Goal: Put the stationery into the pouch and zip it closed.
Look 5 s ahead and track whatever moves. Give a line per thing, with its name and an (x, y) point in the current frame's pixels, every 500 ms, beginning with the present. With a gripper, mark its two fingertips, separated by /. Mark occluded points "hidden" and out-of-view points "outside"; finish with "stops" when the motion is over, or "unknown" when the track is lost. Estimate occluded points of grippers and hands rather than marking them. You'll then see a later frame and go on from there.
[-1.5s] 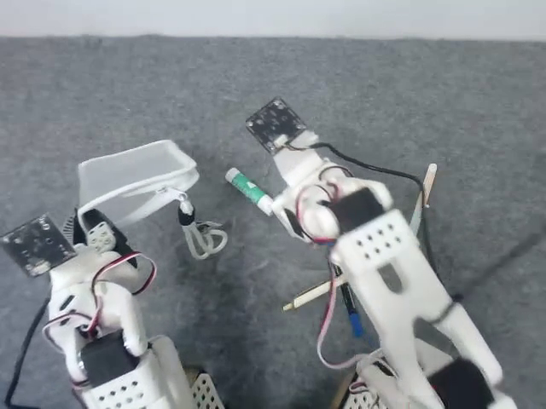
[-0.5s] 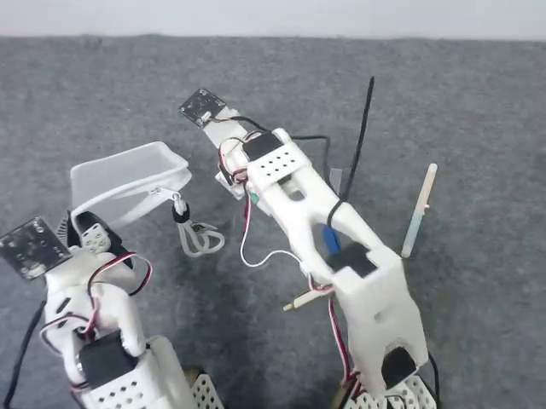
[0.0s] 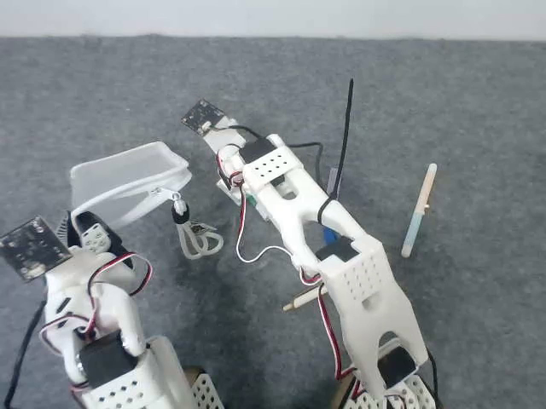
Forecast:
white mesh zipper pouch: (127, 183) (128, 183) (129, 183) (134, 180) (156, 170) (181, 176) (205, 182) (225, 185) (222, 176) stops
green and white glue stick: (249, 197) (259, 203) (269, 210) (285, 213) (318, 205) (320, 199) (322, 193) (317, 187) (285, 179) (262, 167) (235, 161)
left gripper: (69, 212)/(78, 213) (70, 212)/(79, 212) (71, 211)/(79, 212) (74, 207)/(83, 209) (89, 194)/(98, 196) (112, 187)/(121, 188) (135, 180)/(143, 180) (154, 175)/(162, 174) stops
right gripper: (236, 197)/(255, 182) (246, 204)/(264, 191) (256, 211)/(272, 199) (272, 213)/(288, 203) (306, 197)/(325, 192) (308, 185)/(330, 181) (310, 173)/(334, 169) (304, 162)/(332, 157) (271, 155)/(304, 141) (248, 147)/(283, 132) (219, 149)/(251, 131)

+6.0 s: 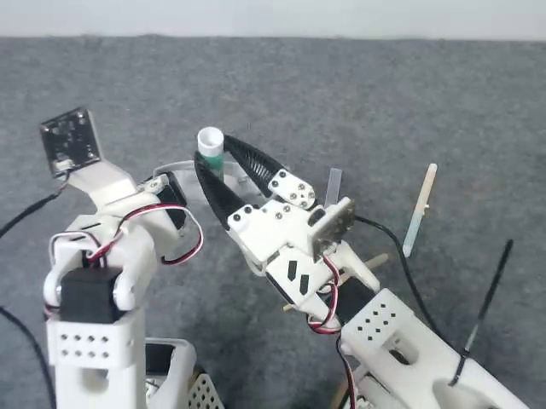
white mesh zipper pouch: (222, 181) (223, 181) (222, 179) (222, 177) (222, 173) (219, 172) (211, 169) (205, 166) stops
green and white glue stick: (212, 158) (212, 177) hidden (197, 185) (201, 182) (201, 181) (192, 181) (186, 180) stops
left gripper: (154, 176)/(161, 175) (154, 176)/(161, 175) (154, 177)/(162, 175) (154, 177)/(161, 176) (154, 175)/(161, 173) (153, 175)/(160, 173) (143, 175)/(150, 172) (137, 174)/(145, 172) stops
right gripper: (196, 152)/(224, 135) (197, 177)/(218, 158) (203, 183)/(224, 159) (205, 183)/(225, 158) (209, 184)/(229, 161) (242, 182)/(263, 157) (281, 171)/(303, 153) (311, 175)/(334, 166) (311, 182)/(334, 177) (311, 192)/(338, 187) (316, 191)/(343, 187)

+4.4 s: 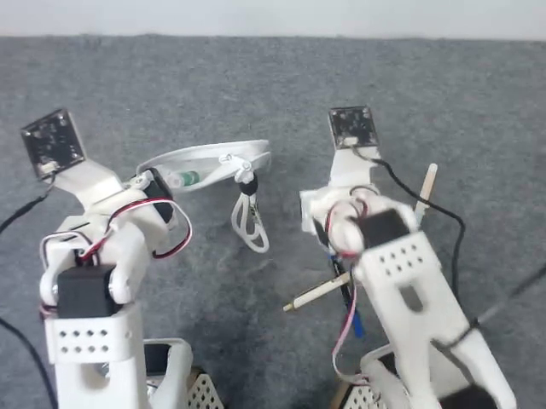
small lilac rectangular eraser: hidden (333, 190) (333, 191) (334, 190) (335, 190) (337, 189) (340, 205) (339, 207) hidden hidden (351, 215)
right gripper: (311, 193)/(337, 187) (315, 191)/(342, 187) (319, 194)/(345, 192) (322, 199)/(346, 197) (324, 201)/(346, 200) (328, 204)/(347, 203) (331, 221)/(351, 219) (331, 223)/(352, 220) (334, 222)/(355, 218) (336, 220)/(357, 217) (337, 217)/(357, 214)

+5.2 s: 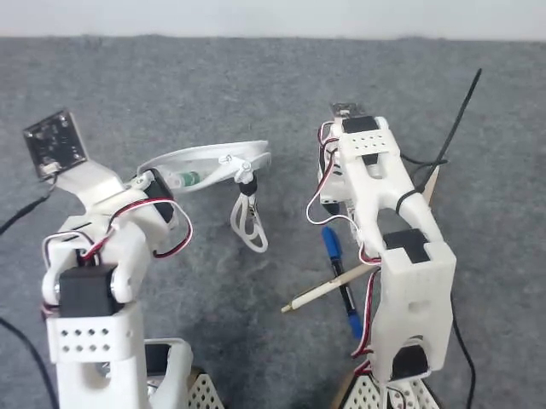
small lilac rectangular eraser: (351, 214) (346, 216) (343, 220) (334, 223) (309, 212) (272, 183) (226, 165) (208, 153) (199, 153) hidden hidden
right gripper: (336, 215)/(357, 211) (337, 213)/(353, 210) (334, 213)/(349, 210) (323, 214)/(340, 210) (297, 207)/(315, 201) (259, 181)/(279, 172) (213, 166)/(235, 155) (196, 151)/(218, 142) (188, 154)/(209, 144) (190, 161)/(209, 146) (197, 171)/(215, 150)

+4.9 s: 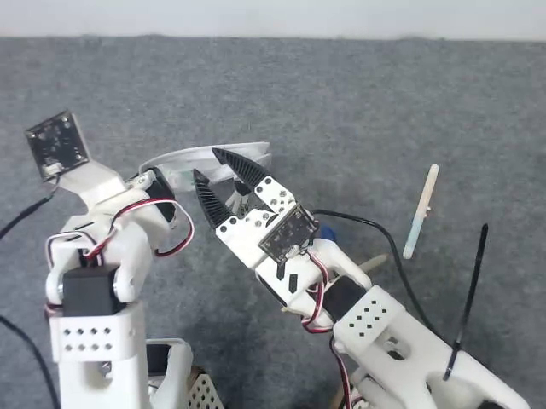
right gripper: (194, 169)/(212, 148) (217, 187)/(233, 163) (241, 189)/(259, 173) (307, 204)/(328, 198) (337, 207)/(359, 205) (367, 211)/(390, 212) (398, 215)/(421, 220) (403, 211)/(427, 216) (410, 202)/(433, 209) (415, 195)/(434, 202) (415, 198)/(430, 205)

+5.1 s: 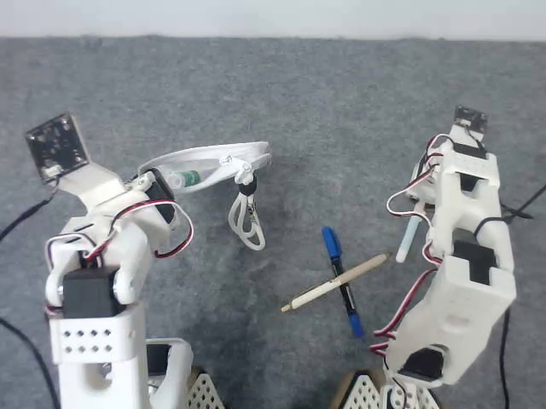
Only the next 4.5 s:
pastel peach and blue pen: (416, 216) (392, 223) (381, 232) (370, 237) (365, 225) (339, 214) (301, 200) (269, 171) (236, 147) (207, 136)
right gripper: (415, 199)/(429, 205) (390, 203)/(405, 208) (378, 206)/(393, 210) (365, 206)/(380, 208) (360, 198)/(377, 200) (333, 192)/(351, 192) (293, 185)/(313, 180) (258, 166)/(285, 158) (223, 146)/(251, 137) (194, 133)/(214, 125)

